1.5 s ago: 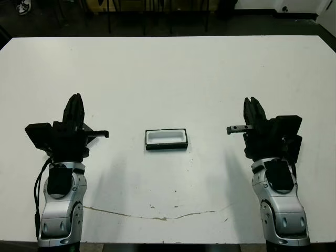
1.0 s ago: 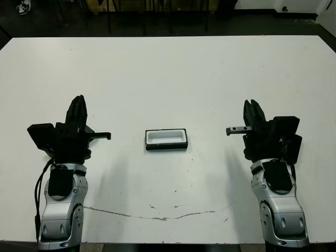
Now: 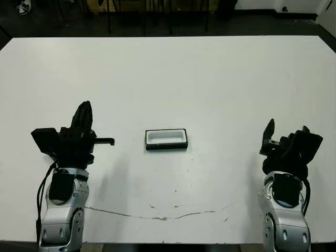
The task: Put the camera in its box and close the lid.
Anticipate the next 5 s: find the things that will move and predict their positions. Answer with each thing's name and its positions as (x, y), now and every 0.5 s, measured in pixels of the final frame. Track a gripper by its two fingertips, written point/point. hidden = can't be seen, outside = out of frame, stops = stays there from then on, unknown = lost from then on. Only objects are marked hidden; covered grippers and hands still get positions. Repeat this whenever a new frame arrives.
small black camera: hidden hidden hidden (291, 149) (291, 149) (292, 149) (295, 150) (289, 148) (262, 110) (217, 100) (187, 112)
left gripper: (85, 102)/(89, 101) (85, 104)/(89, 103) (85, 106)/(89, 105) (86, 108)/(89, 107) (86, 108)/(90, 108) (87, 108)/(90, 108) (87, 109)/(91, 109) (87, 110)/(91, 109) (88, 111)/(92, 110) (90, 112)/(94, 111) (92, 112)/(96, 111)
right gripper: (273, 118)/(304, 125) (274, 128)/(307, 136) (274, 138)/(310, 147) (276, 145)/(311, 157) (279, 144)/(307, 161) (284, 144)/(304, 159) (288, 147)/(305, 156) (281, 148)/(299, 152) (255, 116)/(273, 111) (215, 106)/(224, 95) (187, 117)/(190, 105)

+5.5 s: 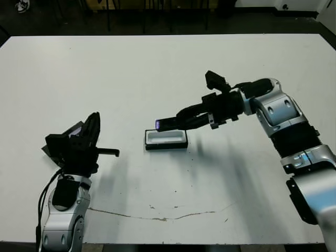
small black camera: (174, 123) (173, 121) (171, 129) (171, 134) (166, 136) stops
right gripper: (177, 128)/(176, 114) (174, 127)/(174, 113) (173, 133)/(172, 120) (171, 138)/(171, 126) (169, 141)/(169, 129) (168, 142)/(167, 129) (172, 137)/(170, 118) (179, 112)/(188, 83) (179, 95)/(196, 70) (174, 104)/(180, 95) (170, 116)/(173, 110)

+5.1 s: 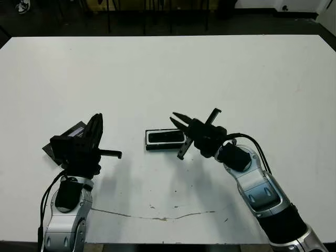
left gripper: (97, 114)/(101, 113) (98, 113)/(101, 113) (96, 113)/(99, 112) (71, 94)/(75, 95) (54, 89)/(61, 93) (60, 97)/(77, 112) (66, 117)/(87, 136) (63, 127)/(85, 150) (63, 135)/(83, 156) (60, 138)/(81, 155) (66, 141)/(85, 155)
right gripper: (170, 117)/(172, 112) (172, 138)/(173, 134) (187, 137)/(188, 132) (226, 99)/(230, 96) (232, 103)/(236, 100) (232, 104)/(236, 101) (232, 105)/(237, 102) (232, 106)/(237, 104) stops

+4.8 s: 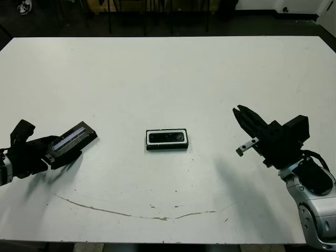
black box lid with label: (71, 143) (82, 150) (102, 121) (134, 127) (144, 133) (145, 135) (152, 134) (161, 135) (169, 136) stops
left gripper: (61, 138)/(82, 152) (73, 144)/(88, 159) (92, 117)/(109, 133) (126, 118)/(136, 138) (135, 125)/(145, 145) (137, 127)/(145, 149) (143, 127)/(152, 149) (153, 126)/(160, 149) (162, 126)/(166, 150) (164, 126)/(167, 151) (165, 127)/(167, 152)
right gripper: (233, 108)/(238, 105) (233, 109)/(238, 106) (232, 111)/(236, 108) (231, 113)/(236, 110) (230, 114)/(235, 112) (230, 115)/(235, 113) (230, 117)/(234, 114) (229, 118)/(234, 115) stops

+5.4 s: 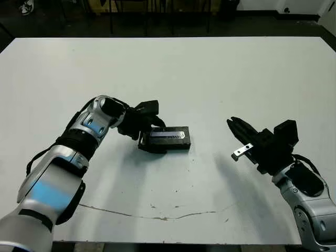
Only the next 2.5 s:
left gripper: (166, 127)/(167, 152) (158, 126)/(158, 159) (120, 130)/(124, 162) (115, 107)/(130, 128) (148, 95)/(163, 102) (171, 113)/(175, 113)

